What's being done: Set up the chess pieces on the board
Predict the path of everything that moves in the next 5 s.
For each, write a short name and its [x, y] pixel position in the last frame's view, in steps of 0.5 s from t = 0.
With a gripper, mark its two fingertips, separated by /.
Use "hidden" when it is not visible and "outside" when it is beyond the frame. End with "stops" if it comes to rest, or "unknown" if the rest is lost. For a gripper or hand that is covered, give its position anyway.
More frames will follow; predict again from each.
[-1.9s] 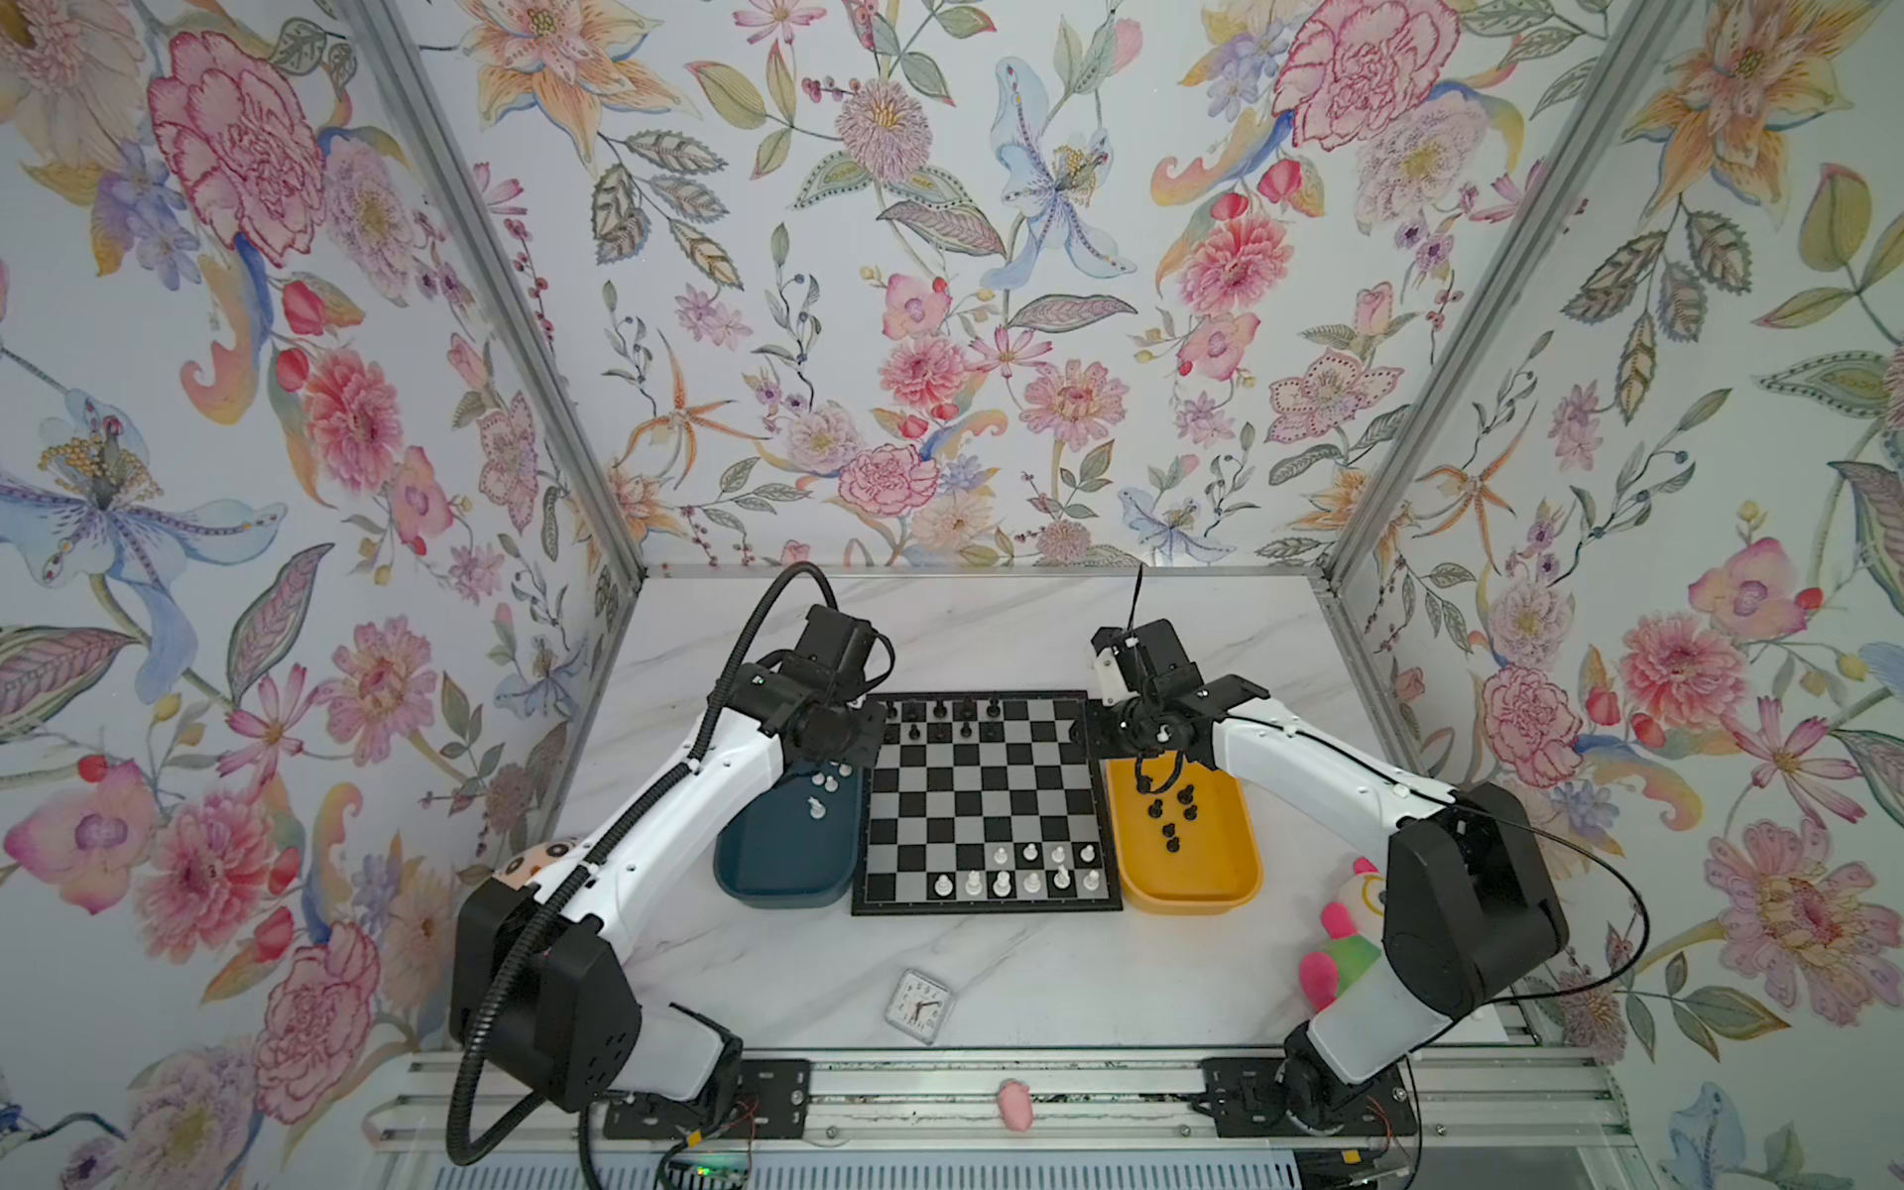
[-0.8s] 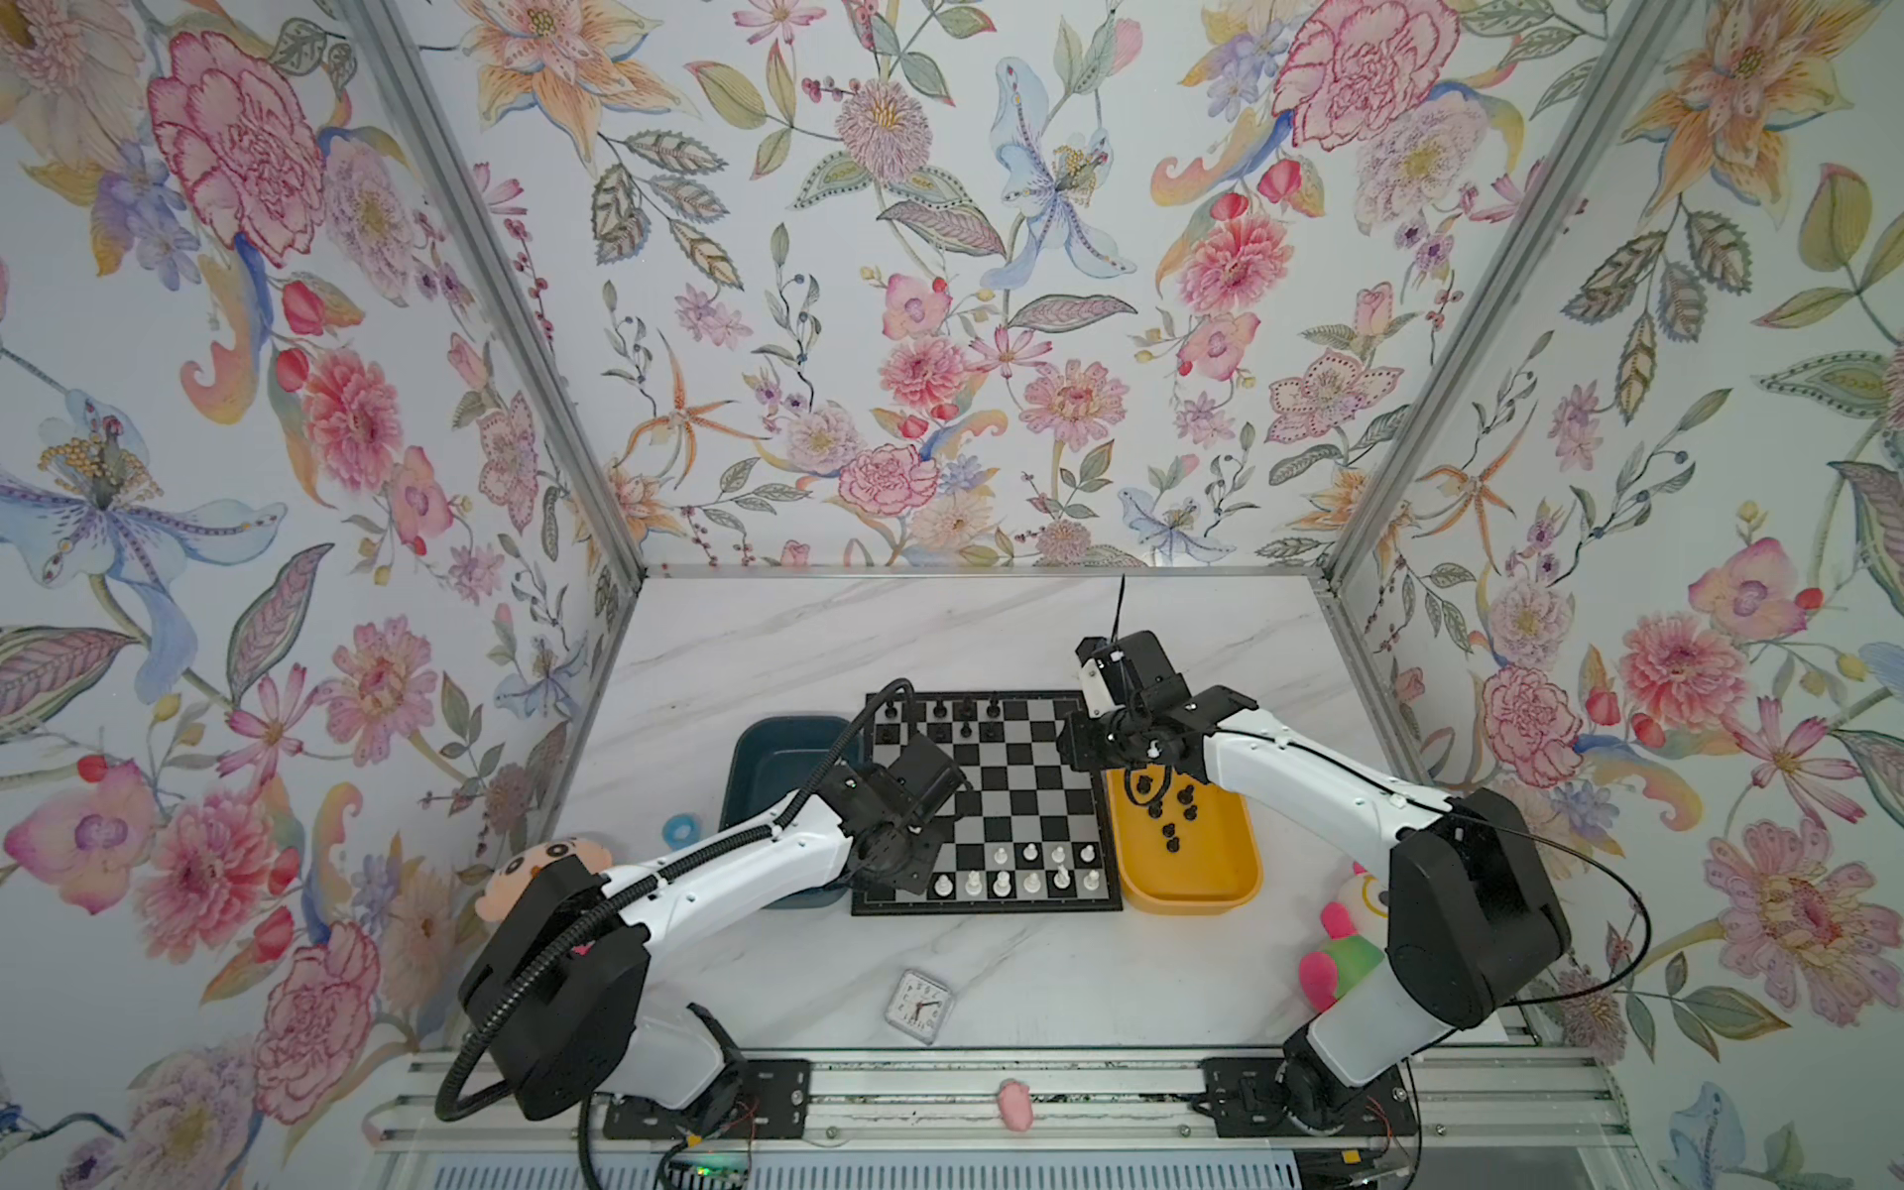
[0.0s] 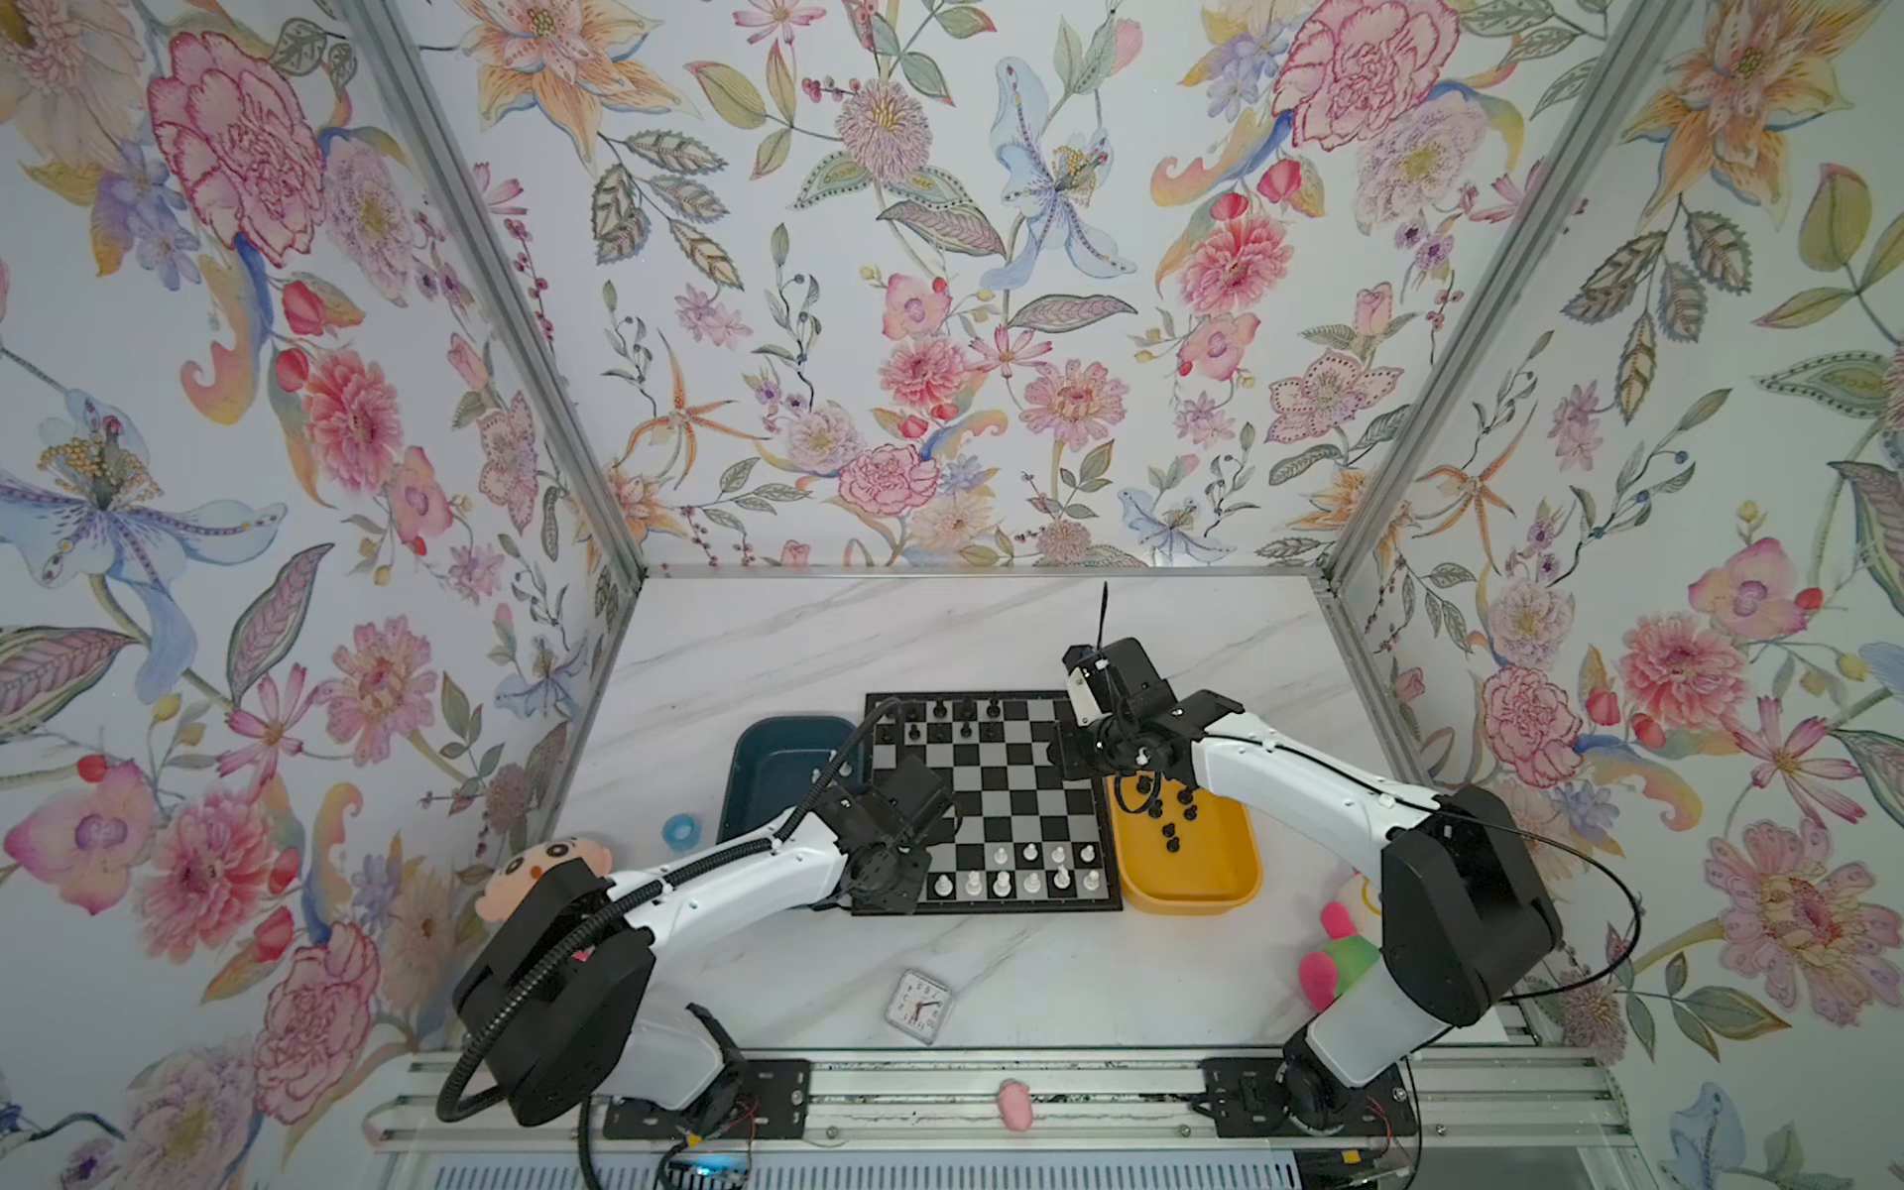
left gripper: [878, 884]/[893, 887] [878, 884]/[893, 887] [875, 884]/[895, 887] [875, 879]/[895, 882] [862, 836]/[883, 838] [825, 822]/[846, 825] [803, 818]/[824, 821] stops

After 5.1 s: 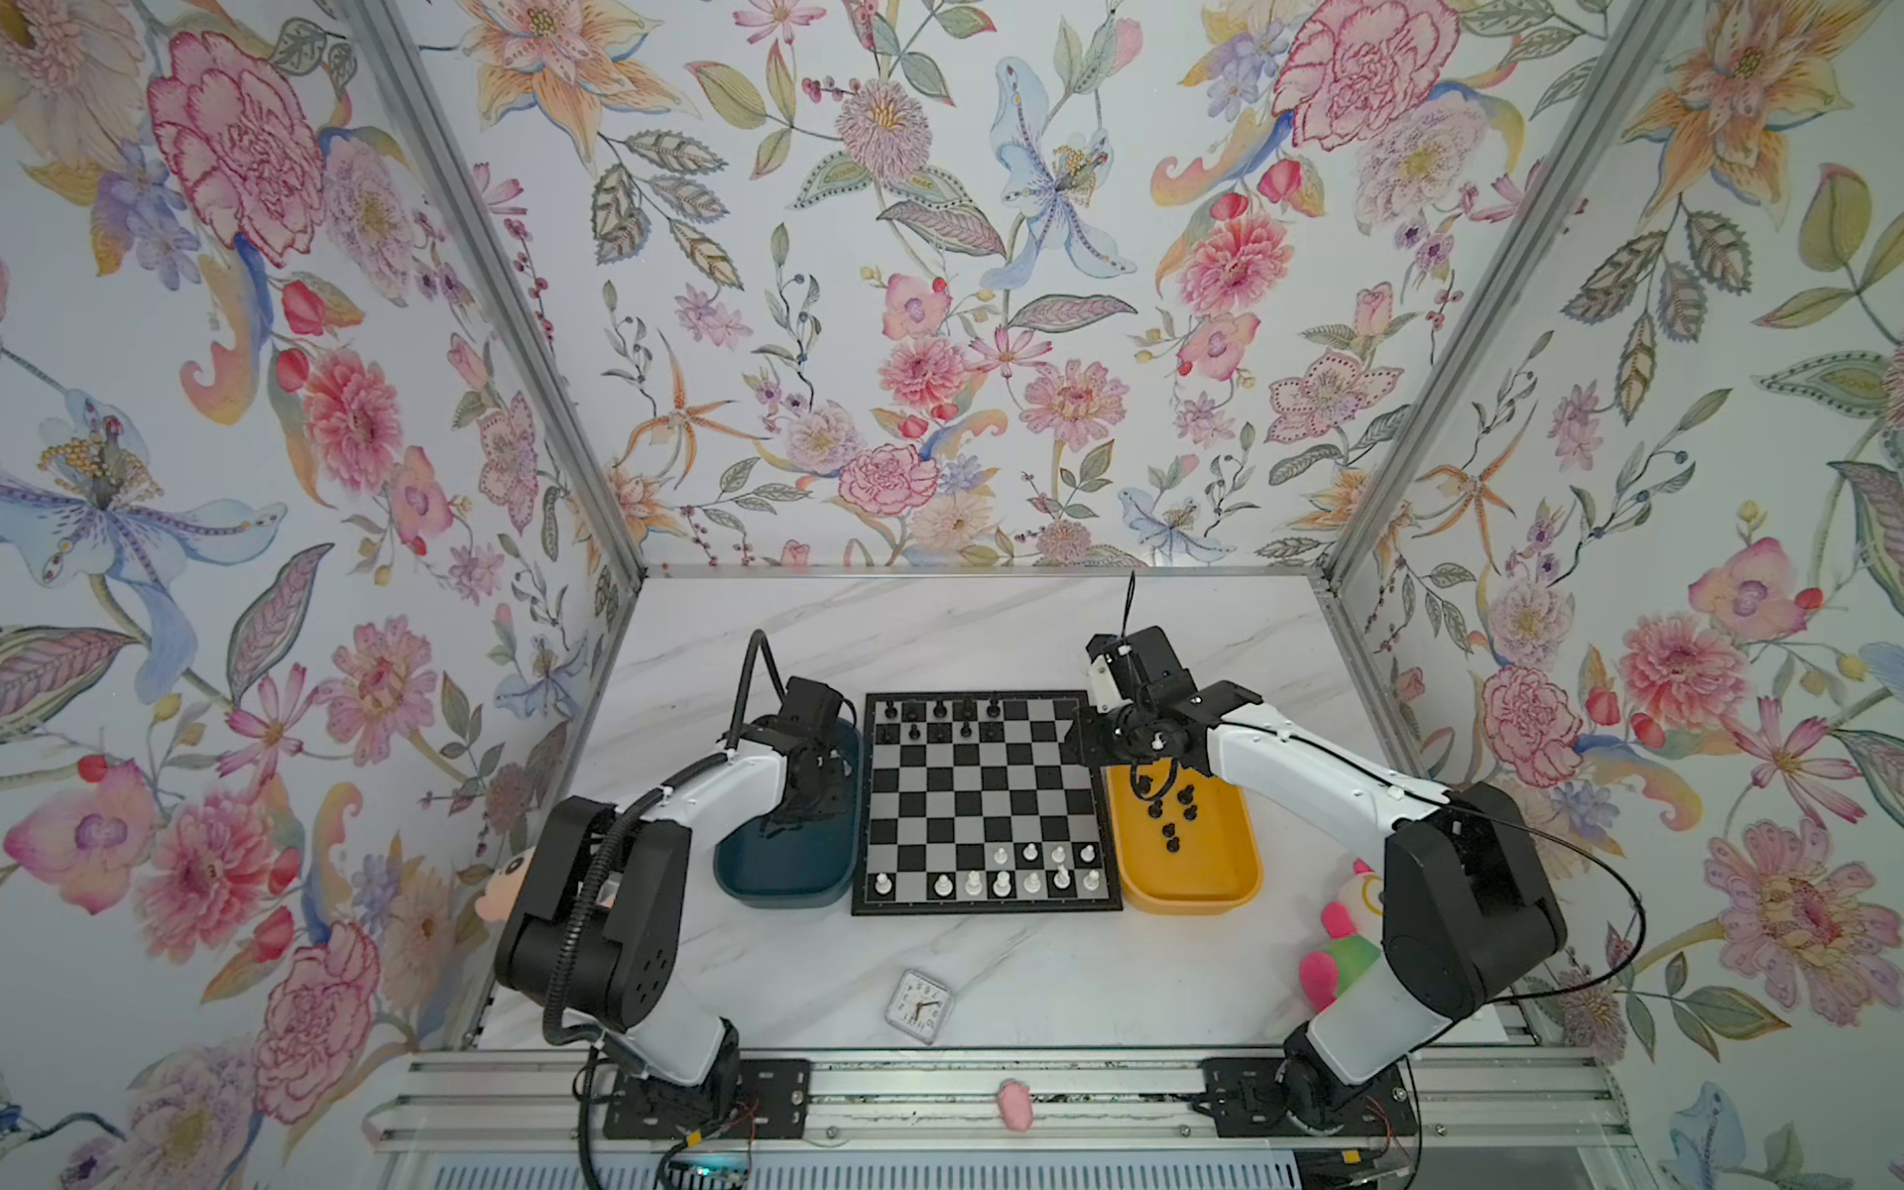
left gripper: [809, 809]/[824, 812] [809, 809]/[824, 812] [809, 803]/[824, 806] [821, 789]/[836, 792] [871, 815]/[886, 818] [897, 860]/[912, 863] [907, 883]/[922, 886] stops
right gripper: [1080, 762]/[1101, 762] [1080, 762]/[1101, 762] [1080, 764]/[1101, 764] [1080, 765]/[1101, 765] [1072, 769]/[1093, 769] [1061, 774]/[1081, 774] [1051, 781]/[1072, 781] stops

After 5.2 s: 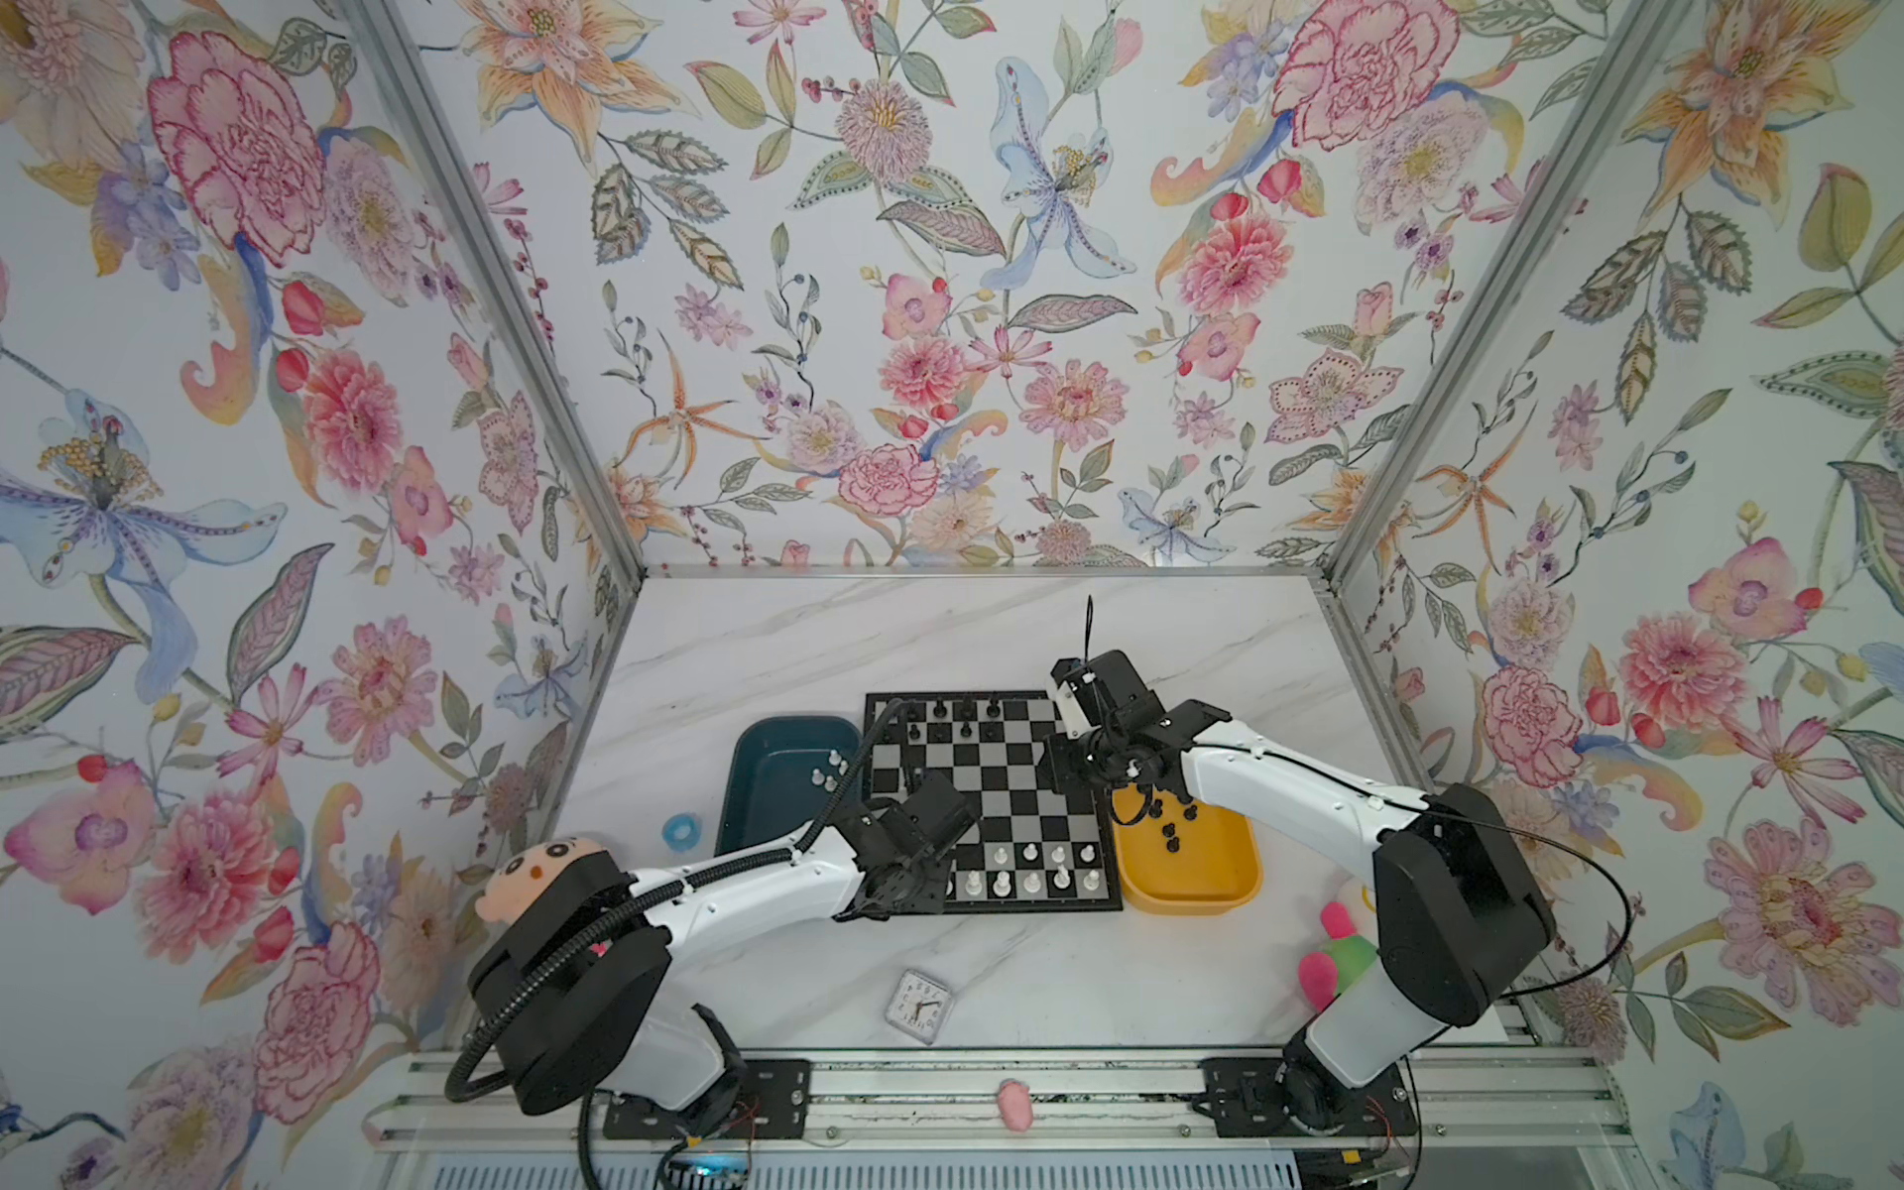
left gripper: [907, 884]/[922, 887] [906, 880]/[927, 883] [891, 810]/[912, 813] [868, 708]/[888, 711] [856, 694]/[877, 697] stops
right gripper: [1047, 785]/[1068, 785] [1047, 785]/[1068, 785] [1069, 772]/[1089, 772] [1100, 751]/[1121, 751] [1138, 757]/[1159, 757] [1148, 773]/[1168, 773] [1146, 788]/[1167, 788] [1148, 801]/[1169, 801] stops

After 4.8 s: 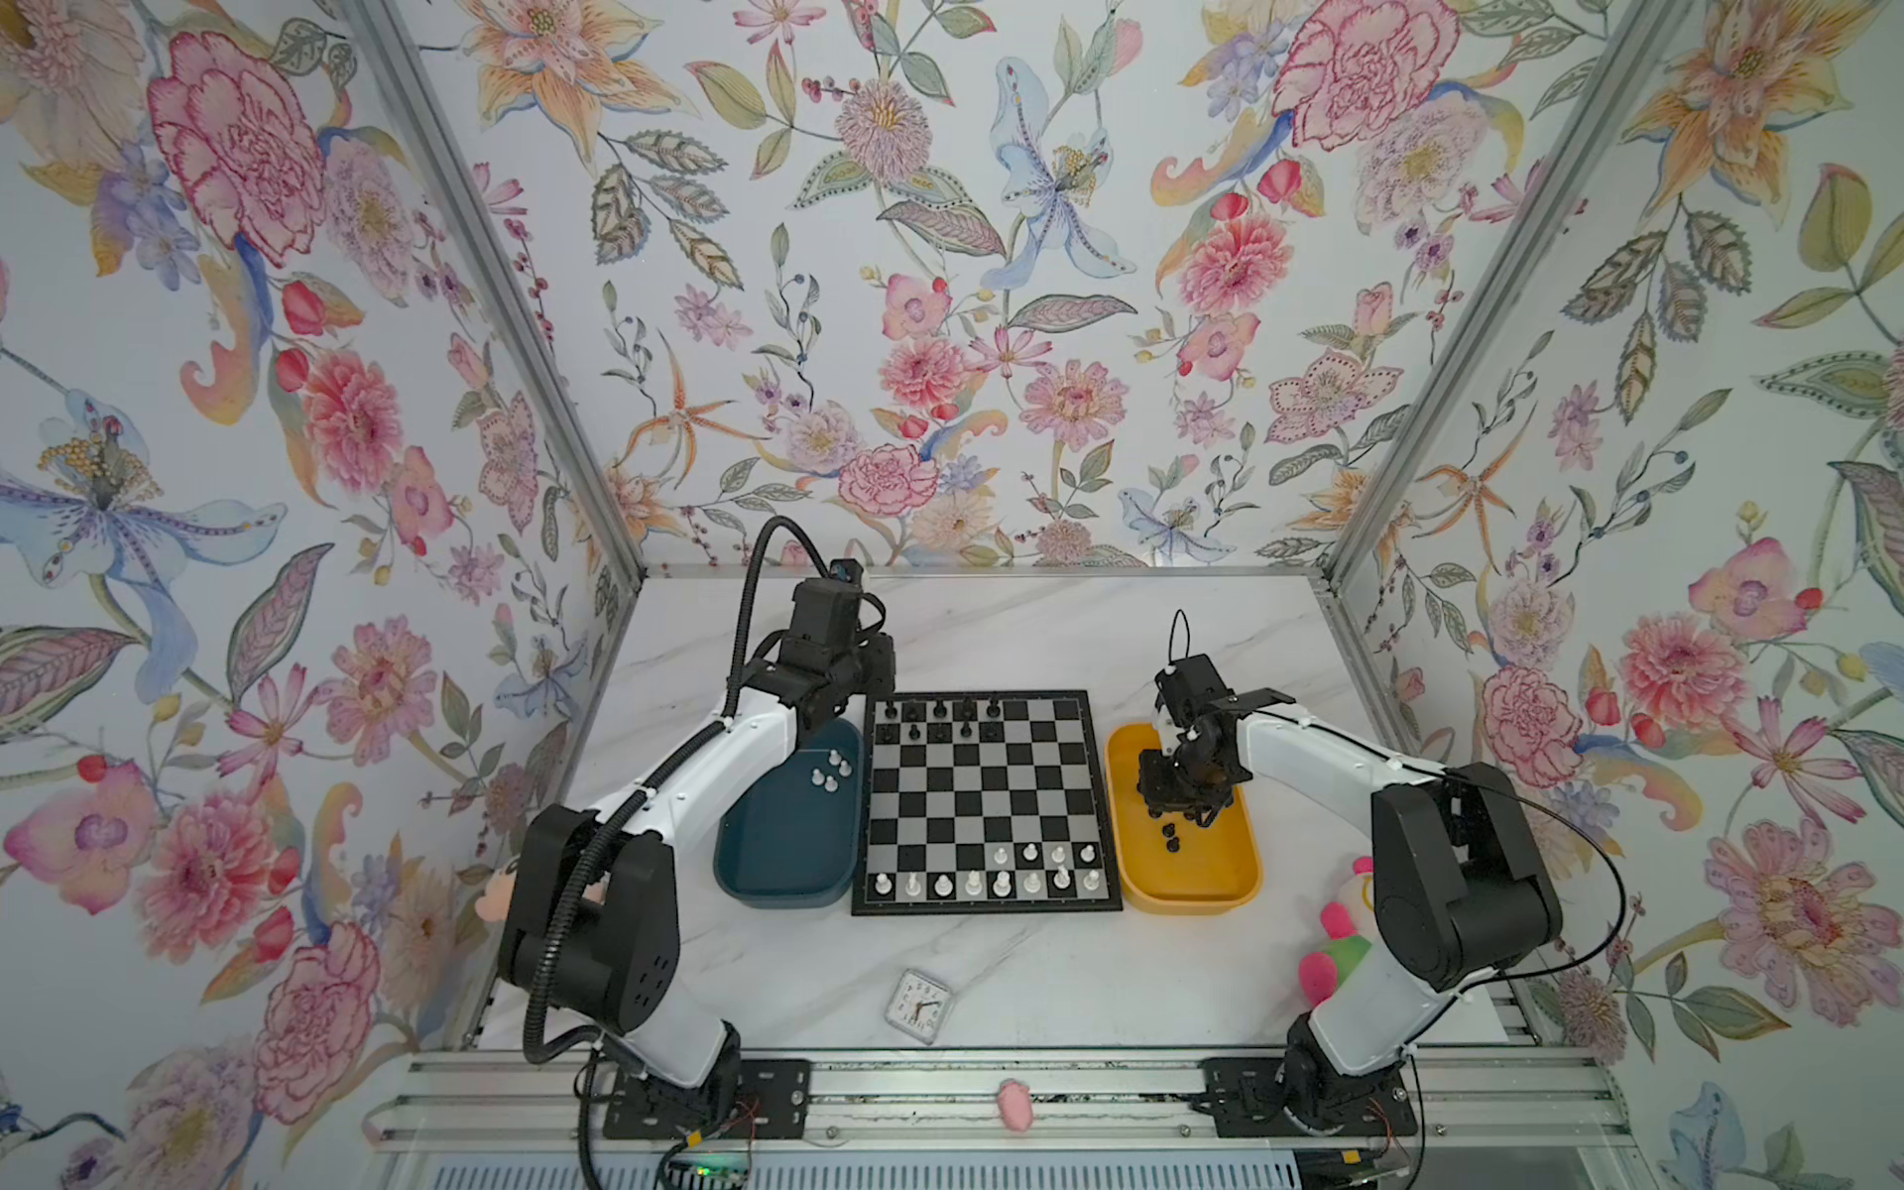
right gripper: [1145, 809]/[1166, 809] [1148, 809]/[1163, 809] [1149, 806]/[1164, 806] [1150, 777]/[1165, 777] [1134, 736]/[1149, 736] [1083, 712]/[1098, 712] [1059, 708]/[1074, 708] stops

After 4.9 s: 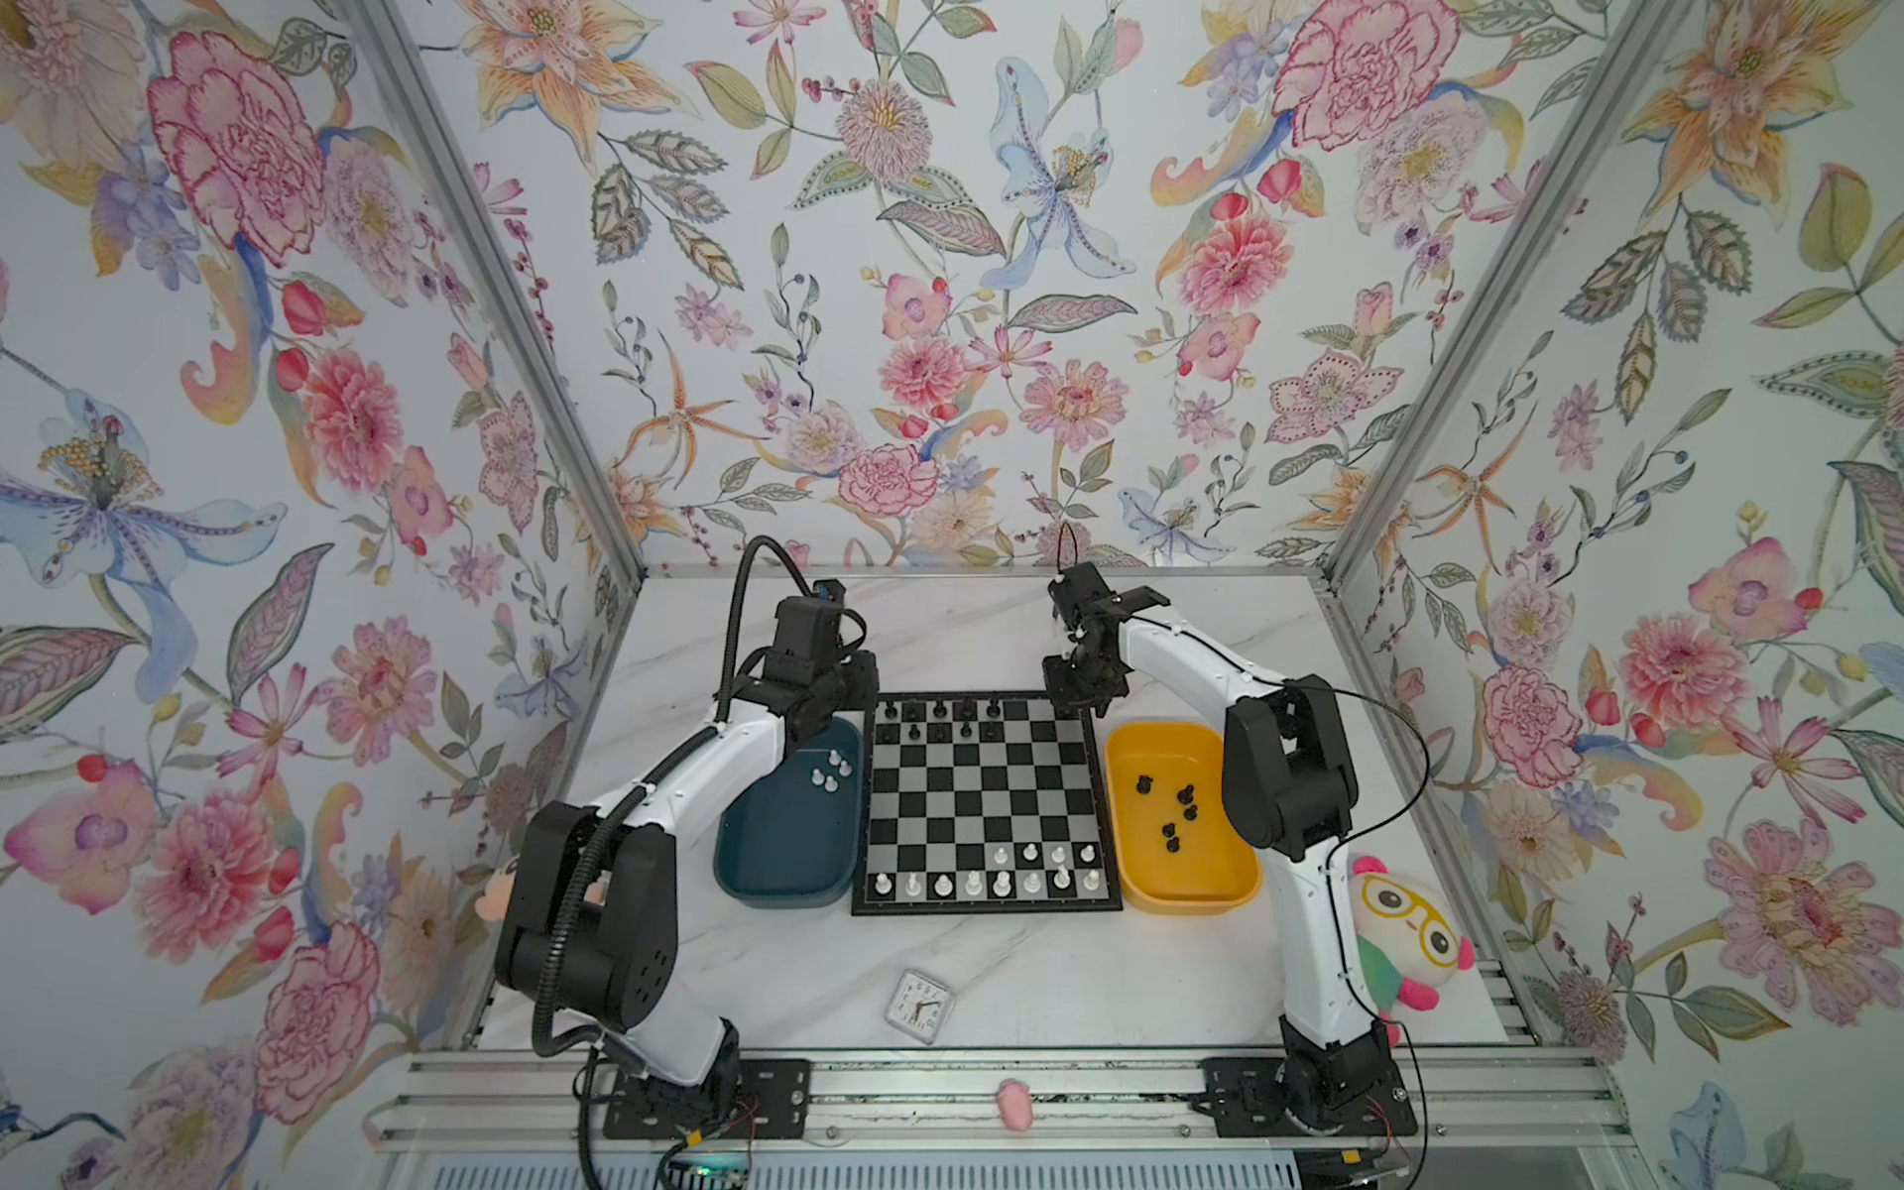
right gripper: [1062, 708]/[1077, 708] [1056, 708]/[1077, 708] [1101, 691]/[1122, 691] [1143, 755]/[1164, 755] [1140, 785]/[1161, 785] [1134, 786]/[1154, 786] [1135, 785]/[1153, 785] [1136, 785]/[1151, 785] [1136, 785]/[1151, 785] [1136, 778]/[1151, 778] [1122, 745]/[1137, 745]

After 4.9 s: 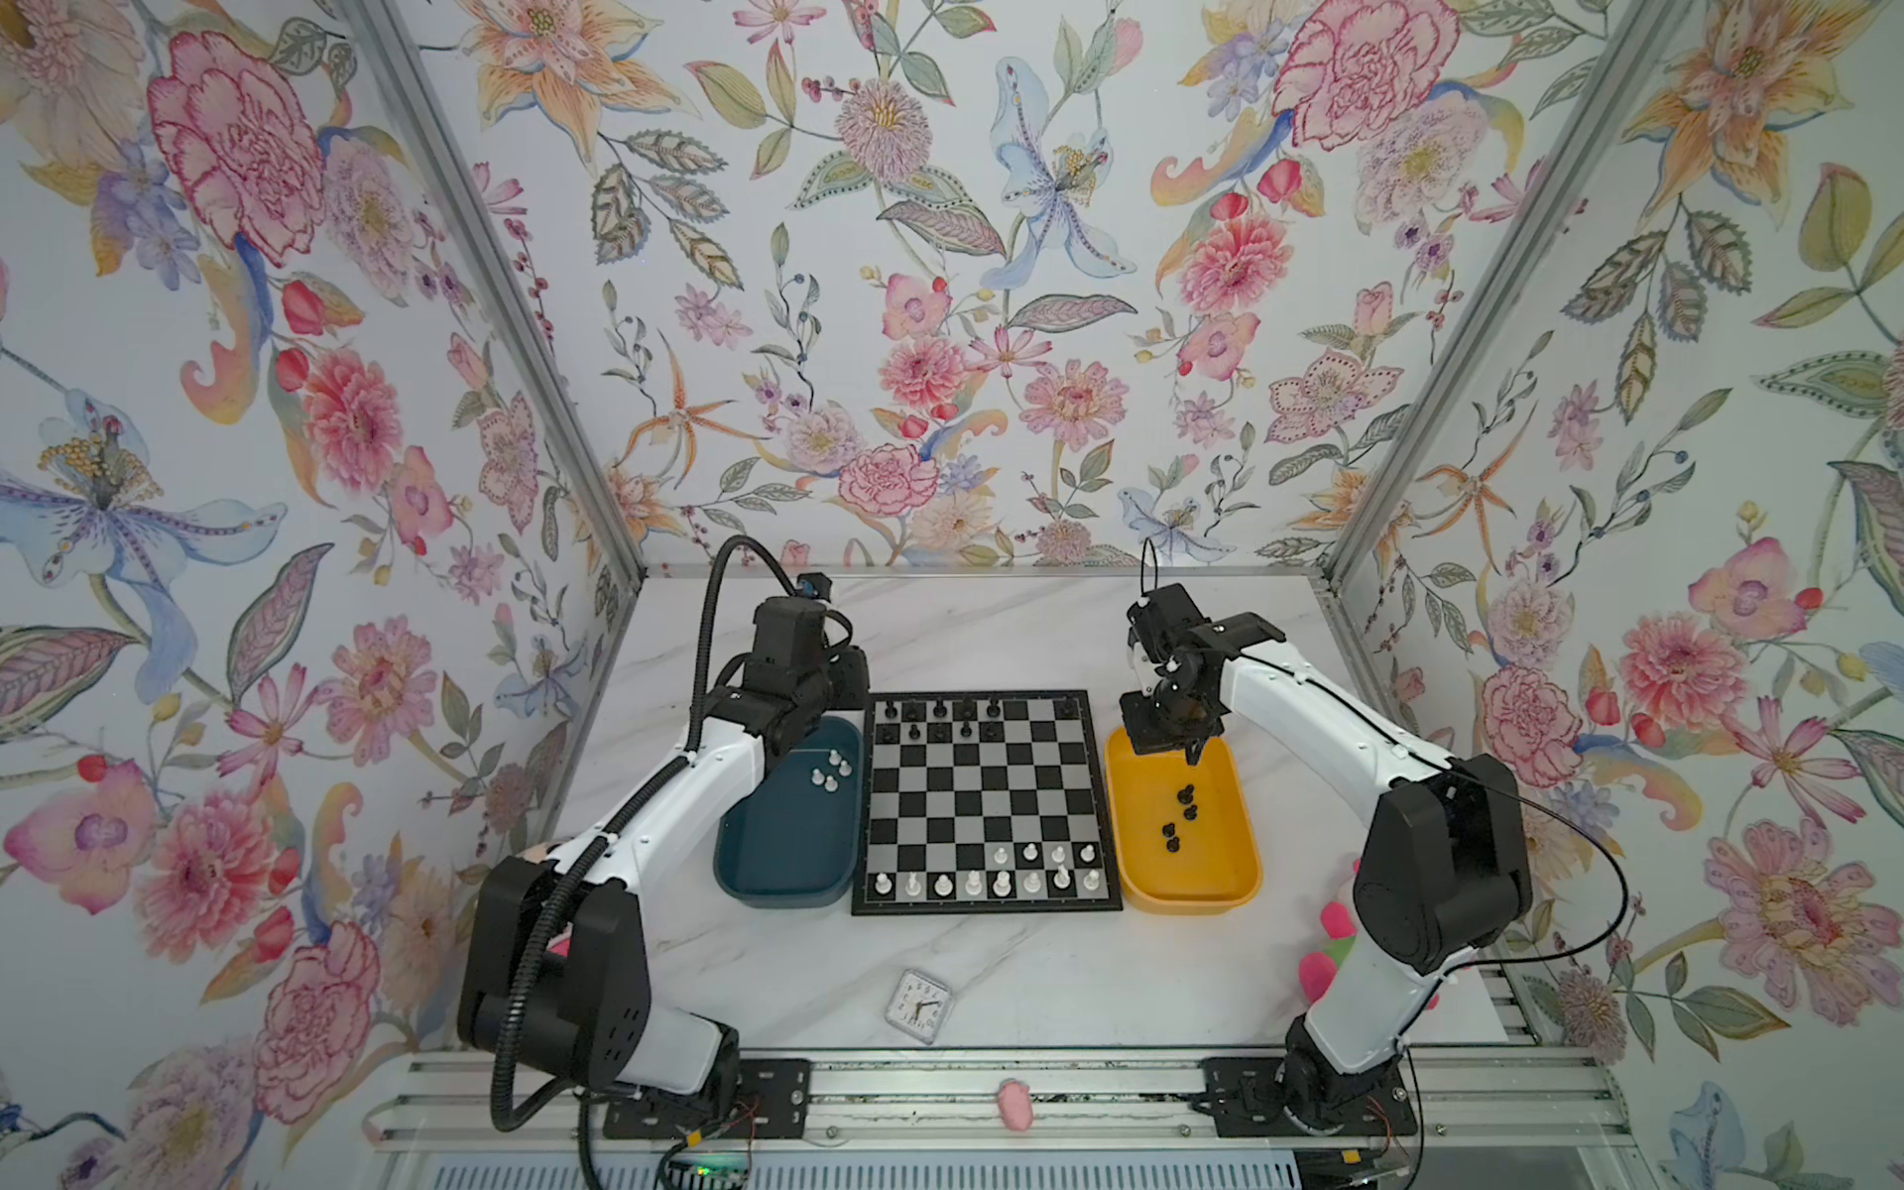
left gripper: [833, 708]/[854, 711] [832, 711]/[853, 714] [830, 711]/[851, 714] [830, 711]/[851, 714] [828, 711]/[849, 714] [827, 711]/[848, 714] [827, 711]/[848, 714] [827, 711]/[848, 714] [821, 728]/[841, 731] [810, 755]/[831, 758] [800, 783]/[820, 786]
right gripper: [1131, 750]/[1145, 750] [1073, 718]/[1088, 718] [1043, 707]/[1058, 707] [1038, 705]/[1053, 705] [1036, 703]/[1051, 703] [1035, 700]/[1051, 700] [1035, 693]/[1053, 693] [1035, 687]/[1055, 687] [1049, 694]/[1070, 694] [1073, 711]/[1094, 711] [1096, 728]/[1117, 728]

